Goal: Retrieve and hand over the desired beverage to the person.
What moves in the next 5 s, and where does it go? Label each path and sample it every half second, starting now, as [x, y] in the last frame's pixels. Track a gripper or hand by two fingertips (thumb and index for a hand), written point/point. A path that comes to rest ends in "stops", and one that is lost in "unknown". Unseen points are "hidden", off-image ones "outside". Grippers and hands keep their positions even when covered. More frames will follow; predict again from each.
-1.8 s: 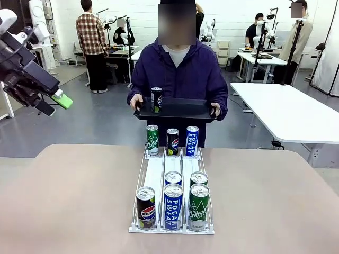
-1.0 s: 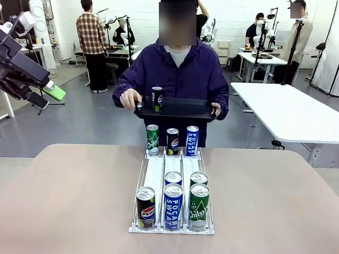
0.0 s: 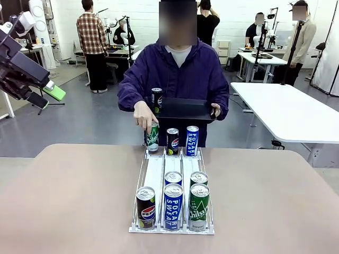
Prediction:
green Chilsung Cider can: [153, 137] [150, 104] [149, 92] [151, 108] [152, 124] [154, 140] stops
black serving tray: [176, 109] [176, 109] [176, 109] [176, 110] [175, 110] [174, 111] [169, 112] [166, 114] [168, 110] [169, 108] [169, 107]
black Pepsi can: [157, 101] [157, 101] [157, 101] [157, 101] [156, 102] [155, 102] [150, 104] [148, 106] [149, 101] [150, 99] [151, 98]
hand on the left: [157, 123]/[149, 133] [155, 88]/[146, 98] [154, 74]/[145, 85] [146, 83]/[138, 95] [138, 93]/[132, 106] [130, 102]/[126, 117] [133, 103]/[129, 112] [131, 105]/[126, 114] [131, 101]/[127, 109] [132, 99]/[128, 108] [133, 99]/[129, 107]
hand on the right: [212, 104]/[217, 116] [212, 104]/[217, 116] [212, 104]/[217, 116] [212, 104]/[216, 116] [211, 104]/[216, 116] [210, 105]/[215, 115] [204, 106]/[210, 117] [203, 108]/[208, 120] [204, 104]/[209, 114] [205, 103]/[211, 113] [207, 102]/[213, 113]
robot's right gripper: outside outside outside outside outside outside outside [301, 123]/[281, 127] [253, 149]/[222, 148] [243, 156]/[212, 153] [244, 155]/[212, 152]

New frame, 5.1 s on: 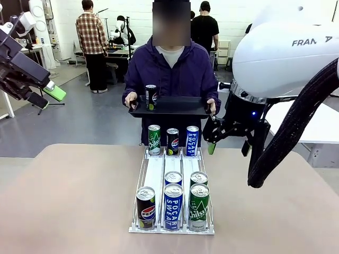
green Chilsung Cider can: [199, 194] [199, 194] [199, 194] [199, 194] [199, 194] [199, 194] [199, 194] [202, 193] [209, 182] [215, 161] [209, 119]
hand on the right: [208, 102]/[213, 113] [208, 102]/[213, 113] outside outside outside outside outside outside outside outside [221, 97]/[224, 108]
robot's right gripper: [243, 156]/[211, 153] [229, 178]/[196, 175] [220, 184]/[188, 180] [216, 191]/[185, 188] [218, 192]/[187, 188] [218, 197]/[188, 193] [208, 202]/[197, 201] [202, 203]/[200, 203] [213, 199]/[193, 197] [231, 153]/[206, 152] [222, 105]/[198, 103]

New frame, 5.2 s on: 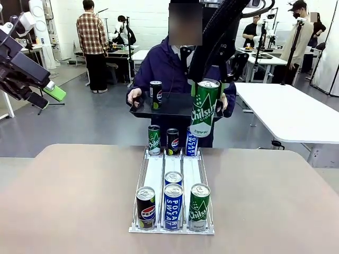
green Chilsung Cider can: [204, 108] [202, 108] [202, 108] [202, 108] [202, 108] [203, 108] [199, 108] [195, 110] [191, 114] [188, 117] [187, 120]
black serving tray: [176, 106] [173, 116] [171, 123] [169, 130] [168, 135] [169, 135] stops
black Pepsi can: [156, 95] [148, 104] [145, 111] [142, 118] [140, 123] [141, 122] [142, 122] stops
hand on the left: [138, 94]/[132, 103] [126, 103]/[119, 113] [121, 111]/[114, 120] [116, 118]/[109, 127] [113, 122]/[107, 130] [115, 122]/[109, 130] [116, 121]/[109, 130] [116, 121]/[110, 129] stops
hand on the right: [221, 97]/[224, 108] [221, 103]/[227, 115] [220, 109]/[226, 122] [220, 115]/[225, 128] [220, 118]/[226, 132] [222, 118]/[228, 132] stops
robot's right gripper: [218, 99]/[195, 97] [215, 99]/[193, 97] [216, 99]/[193, 96] [216, 99]/[193, 96] [216, 99]/[193, 96] [216, 99]/[193, 96] [215, 99]/[193, 97] [207, 101]/[188, 98] [201, 108]/[185, 106] [198, 111]/[182, 109] [197, 116]/[182, 115]

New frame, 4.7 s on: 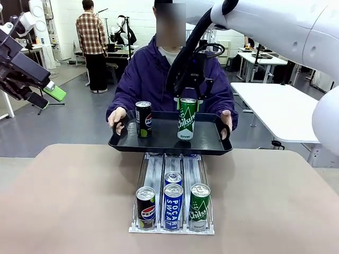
green Chilsung Cider can: [186, 119] [187, 121] [187, 123] [187, 123] [187, 109] [196, 98] [219, 92] [243, 86] [257, 90] [268, 95] [280, 100]
black serving tray: [170, 133] [170, 133] [170, 133] [170, 132] [171, 119] [180, 108] [202, 104] [224, 99] [243, 102] [261, 107] [276, 112]
black Pepsi can: [144, 120] [144, 120] [144, 120] [144, 120] [146, 107] [161, 98] [194, 96] [226, 93] [248, 98] [268, 105] [284, 111]
hand on the left: [118, 119]/[111, 128] [118, 119]/[112, 128] [118, 119]/[112, 128] [119, 118]/[112, 127] [123, 106]/[117, 116] [140, 99]/[136, 109] [175, 101]/[174, 109] [211, 102]/[213, 109] [240, 108]/[241, 114] [269, 116]/[267, 121] [289, 122]/[286, 126]
hand on the right: [224, 116]/[230, 130] [223, 116]/[229, 130] [222, 116]/[228, 130] [221, 115]/[228, 129] [218, 103]/[225, 117] [215, 95]/[221, 108] outside outside outside [248, 95]/[255, 97] [255, 97]/[262, 99]
robot's right gripper: [197, 112]/[181, 110] [199, 117]/[180, 117] [202, 116]/[177, 115] [204, 103]/[177, 101] [233, 61]/[196, 55] [277, 109]/[237, 105] [275, 109]/[236, 106] [275, 109]/[236, 106] [275, 109]/[236, 106] [281, 100]/[249, 96] [295, 98]/[287, 93]

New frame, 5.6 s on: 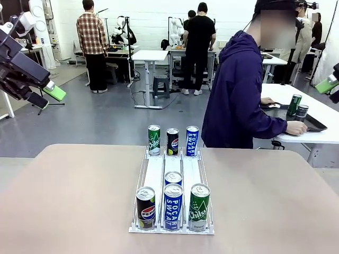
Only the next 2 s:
robot's right gripper: [334, 102]/[319, 93] outside/[333, 88] stops

